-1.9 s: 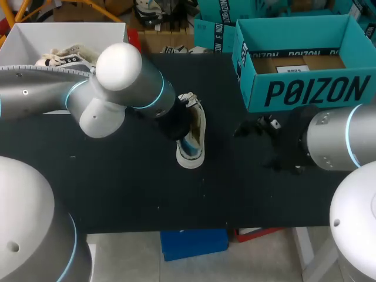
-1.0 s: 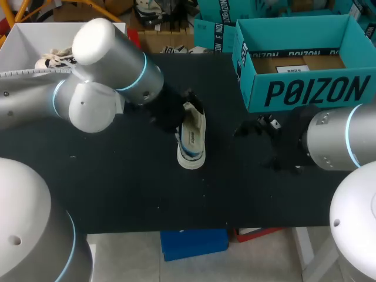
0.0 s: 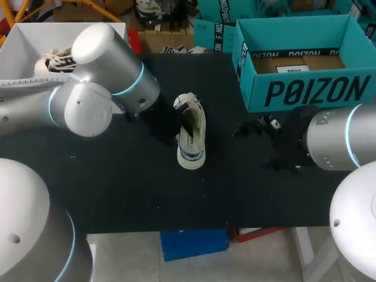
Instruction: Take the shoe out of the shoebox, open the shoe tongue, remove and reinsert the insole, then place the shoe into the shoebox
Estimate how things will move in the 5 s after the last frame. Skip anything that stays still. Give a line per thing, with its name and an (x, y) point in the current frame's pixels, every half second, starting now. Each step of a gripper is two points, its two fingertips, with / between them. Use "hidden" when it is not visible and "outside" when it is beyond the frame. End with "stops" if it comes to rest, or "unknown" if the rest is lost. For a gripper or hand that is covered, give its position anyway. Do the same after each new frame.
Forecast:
robot's left gripper: (194, 132)/(181, 142) (190, 140)/(189, 140) (188, 134)/(188, 134) (191, 145)/(191, 145) (201, 128)/(184, 138) (190, 139)/(190, 139) (195, 146)/(195, 146) (199, 152)/(199, 152) (203, 144)/(203, 144) (199, 133)/(189, 137) (197, 113)/(172, 129)

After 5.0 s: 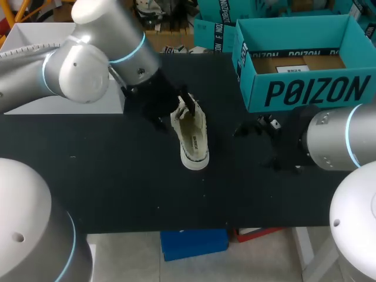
robot's left gripper: (197, 113)/(172, 129) (186, 110)/(182, 114) (189, 102)/(189, 102) (197, 103)/(197, 103) (189, 110)/(189, 110) (191, 118)/(191, 118) (189, 103)/(181, 115) (169, 104)/(153, 127) (146, 98)/(136, 123) (124, 99)/(119, 127) (117, 99)/(114, 129)

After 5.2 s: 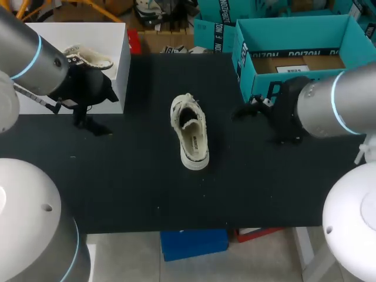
robot's right gripper: (236, 117)/(262, 137) (227, 100)/(258, 109) (220, 88)/(251, 86) (211, 88)/(240, 79) (207, 90)/(236, 80) (206, 95)/(234, 83) (197, 100)/(226, 91) (197, 108)/(226, 100) (197, 114)/(224, 106) (200, 122)/(226, 115) (201, 127)/(226, 121)

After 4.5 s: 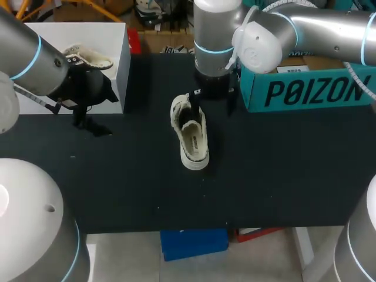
canvas sneaker: (191, 132) (191, 132) (193, 132) (196, 132) (197, 131) (198, 125) (208, 115) (224, 106) (240, 98) (266, 71) (281, 52)
beige and blue insole: (192, 136) (192, 136) (194, 136) (197, 136) (200, 135) (202, 130) (213, 120) (229, 111) (244, 102) hidden hidden
robot's right gripper: (200, 122)/(226, 115) (201, 127)/(226, 121) (203, 131)/(219, 126) (210, 129)/(211, 129) (211, 132)/(212, 132) (208, 117)/(209, 117) (215, 103)/(215, 102) (217, 101)/(217, 101) (237, 89)/(237, 88) (263, 61)/(262, 61) (279, 42)/(279, 41)

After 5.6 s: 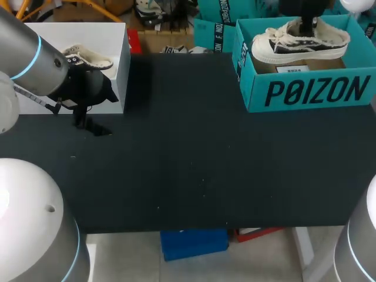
canvas sneaker: (300, 42) (312, 51) (308, 56) (304, 66) (299, 75) (297, 80) (296, 80) stops
robot's right gripper: (299, 32)/(299, 31) (310, 39)/(309, 39) (306, 47)/(306, 47) (302, 60)/(302, 59) (296, 71)/(296, 70) (294, 76)/(294, 76) (293, 80)/(293, 79) (294, 80)/(293, 72) (298, 67)/(298, 49) (289, 51)/(295, 30) (267, 50)/(281, 29)

